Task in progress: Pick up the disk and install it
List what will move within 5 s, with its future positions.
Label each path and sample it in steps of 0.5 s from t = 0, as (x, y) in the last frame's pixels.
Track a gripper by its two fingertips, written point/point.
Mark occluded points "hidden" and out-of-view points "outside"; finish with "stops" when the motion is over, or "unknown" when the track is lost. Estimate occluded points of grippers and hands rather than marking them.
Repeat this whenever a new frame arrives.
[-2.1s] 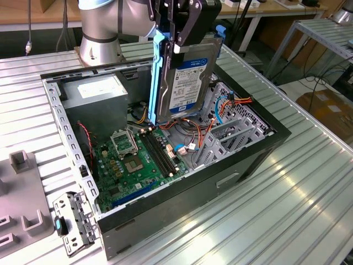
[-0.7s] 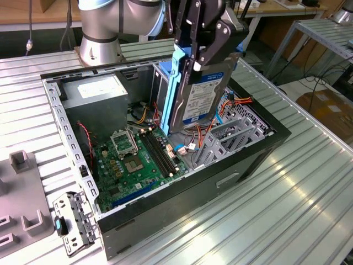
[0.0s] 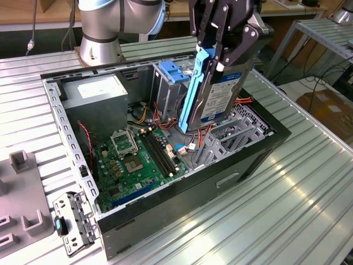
hard disk in blue caddy: (217, 91) (221, 91) (226, 91) (233, 92) (237, 93) (242, 97) (245, 98) (246, 99) (246, 100) (244, 100) (242, 101)
gripper: (203, 70)/(213, 81) (210, 70)/(221, 80) (214, 72)/(225, 82) (224, 72)/(235, 82) (232, 74)/(243, 84) (237, 79)/(248, 89) (240, 81)/(250, 91) (241, 82)/(251, 92) (240, 83)/(251, 93) (238, 83)/(248, 92) (237, 84)/(248, 93)

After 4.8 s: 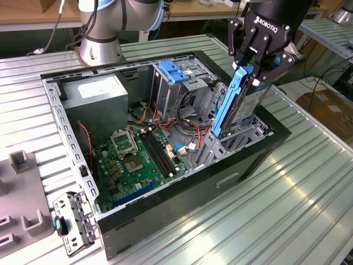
hard disk in blue caddy: (242, 99) (242, 102) (241, 103) (240, 104) (240, 105) (240, 105) (238, 110) (232, 122) (227, 134) (224, 141) (224, 141)
gripper: (237, 83)/(248, 92) (237, 86)/(247, 95) (236, 88)/(246, 97) (235, 89)/(245, 98) (235, 90)/(245, 99) (235, 90)/(245, 99) (234, 92)/(244, 101) (234, 93)/(244, 102) (232, 91)/(245, 103) (230, 94)/(244, 107) (229, 98)/(241, 110)

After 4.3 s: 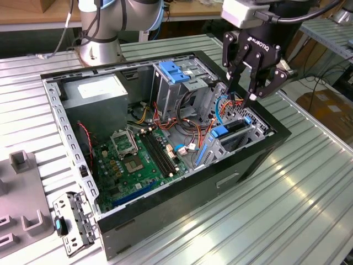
gripper: (231, 92)/(245, 106) (229, 96)/(243, 109) (231, 104)/(237, 110) (232, 111)/(233, 112) (231, 116)/(231, 116) (231, 116)/(231, 116) (231, 116)/(231, 116) (231, 116)/(232, 116) (237, 114)/(237, 114) (246, 111)/(247, 111) (253, 108)/(253, 108)

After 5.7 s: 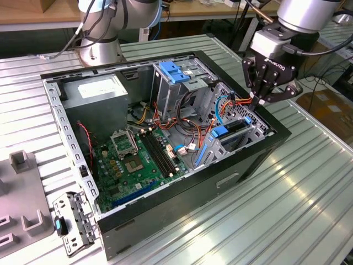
gripper: (254, 107)/(254, 107) (255, 104)/(255, 104) (254, 99)/(254, 99) (253, 95)/(253, 95) (251, 93)/(256, 96) (250, 93)/(256, 96) (248, 93)/(257, 96) (248, 93)/(257, 96) stops

